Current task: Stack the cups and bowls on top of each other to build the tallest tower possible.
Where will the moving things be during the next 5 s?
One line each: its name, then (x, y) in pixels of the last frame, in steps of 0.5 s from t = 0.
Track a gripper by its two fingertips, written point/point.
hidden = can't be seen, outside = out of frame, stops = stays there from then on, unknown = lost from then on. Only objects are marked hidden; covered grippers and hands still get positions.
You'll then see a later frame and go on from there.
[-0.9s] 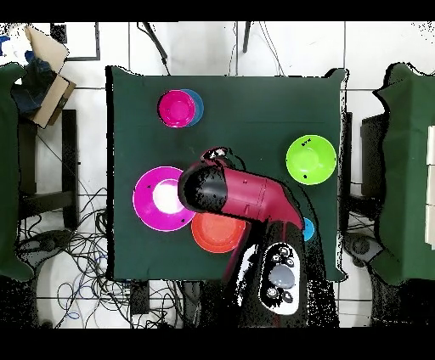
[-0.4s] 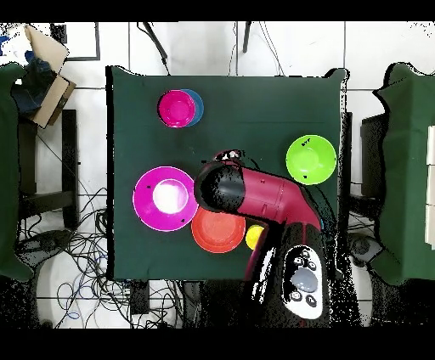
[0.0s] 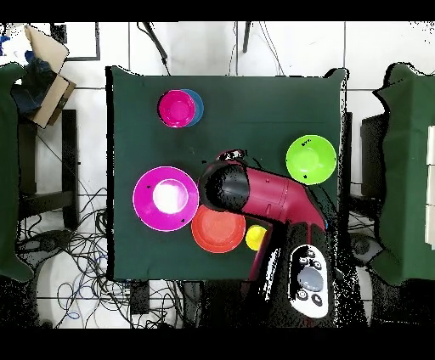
gripper: (240, 157)/(247, 170) (232, 157)/(239, 170) (226, 165)/(233, 177) (220, 175)/(226, 187) (214, 180)/(219, 191) (212, 183)/(217, 194) (217, 186)/(222, 198) (216, 184)/(221, 196) (215, 181)/(219, 194) (215, 184)/(219, 196) (215, 189)/(219, 201)

